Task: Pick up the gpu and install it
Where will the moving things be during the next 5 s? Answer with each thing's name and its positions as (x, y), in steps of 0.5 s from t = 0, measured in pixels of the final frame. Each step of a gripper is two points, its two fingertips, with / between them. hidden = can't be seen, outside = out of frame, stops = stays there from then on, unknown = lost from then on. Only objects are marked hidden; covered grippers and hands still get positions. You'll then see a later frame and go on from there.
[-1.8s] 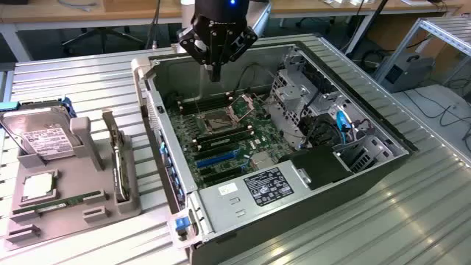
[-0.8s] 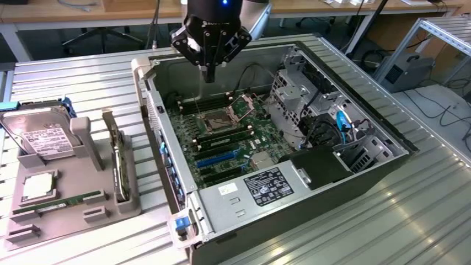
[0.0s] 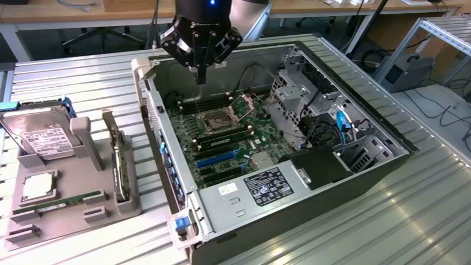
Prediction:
gripper: (200, 81)/(200, 81) (196, 81)/(196, 81) (192, 82)/(192, 82) (190, 82)/(189, 82) (187, 83)/(187, 83) (184, 83)/(184, 83) (181, 84)/(181, 84) (179, 84)/(178, 84) (176, 85)/(176, 85) (174, 85)/(174, 85) (172, 85)/(172, 85)

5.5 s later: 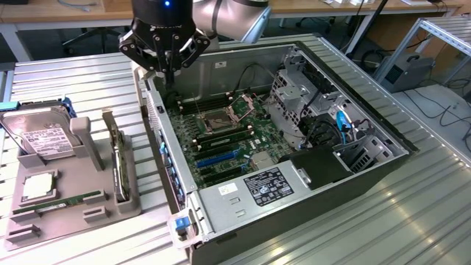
gripper: (170, 86)/(169, 86) (167, 86)/(167, 86) (165, 86)/(165, 86) (163, 87)/(162, 87) (159, 87)/(159, 87) (156, 88)/(156, 88) (154, 88)/(154, 88) (152, 89)/(151, 89) (149, 89)/(148, 89) (147, 89)/(146, 89) (145, 90)/(144, 90)

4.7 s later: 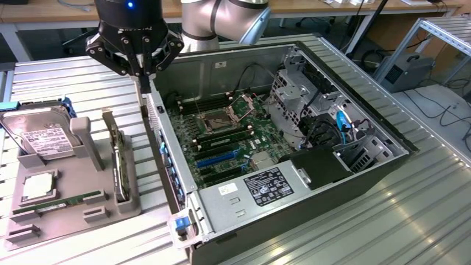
gripper: (146, 90)/(146, 90) (142, 90)/(142, 90) (130, 92)/(130, 92) (128, 93)/(127, 93) (125, 93)/(124, 93) (122, 93)/(122, 93) (120, 94)/(120, 94) (118, 94)/(117, 94) (115, 95)/(115, 95) (112, 95)/(112, 95) (109, 96)/(109, 96)

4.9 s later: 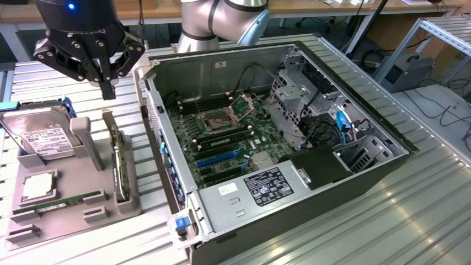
gripper: (110, 95)/(109, 96) (107, 96)/(107, 96) (105, 96)/(104, 96) (102, 97)/(101, 97) (99, 97)/(99, 97) (97, 98)/(96, 98) (94, 98)/(93, 98) (91, 99)/(91, 99) (88, 99)/(88, 99) (86, 100)/(85, 100) (83, 100)/(83, 100)

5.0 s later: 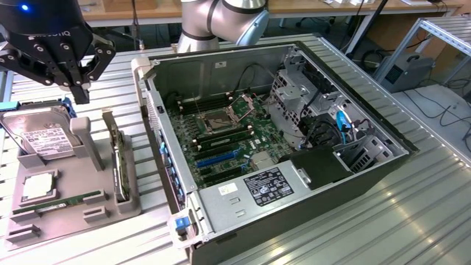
gripper: (83, 100)/(83, 100) (81, 100)/(80, 100) (78, 101)/(78, 101) (75, 101)/(75, 101) (72, 102)/(72, 102) (70, 102)/(69, 102) (68, 102)/(67, 103) (66, 103)/(65, 103) (64, 103)/(63, 103) (62, 103)/(61, 103) (57, 104)/(56, 104)

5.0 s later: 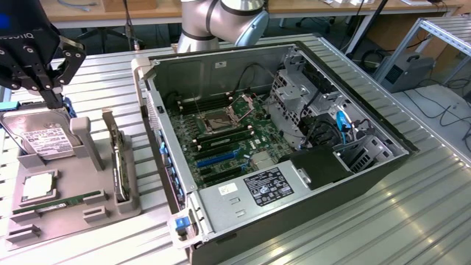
gripper: (57, 104)/(56, 104) (55, 105)/(55, 105) (57, 105)/(57, 105) (60, 105)/(59, 105) (60, 109)/(60, 109) (61, 113)/(60, 113) (61, 117)/(61, 117) (61, 121)/(61, 121) (62, 125)/(61, 125) (62, 129)/(61, 129) (62, 134)/(62, 134)

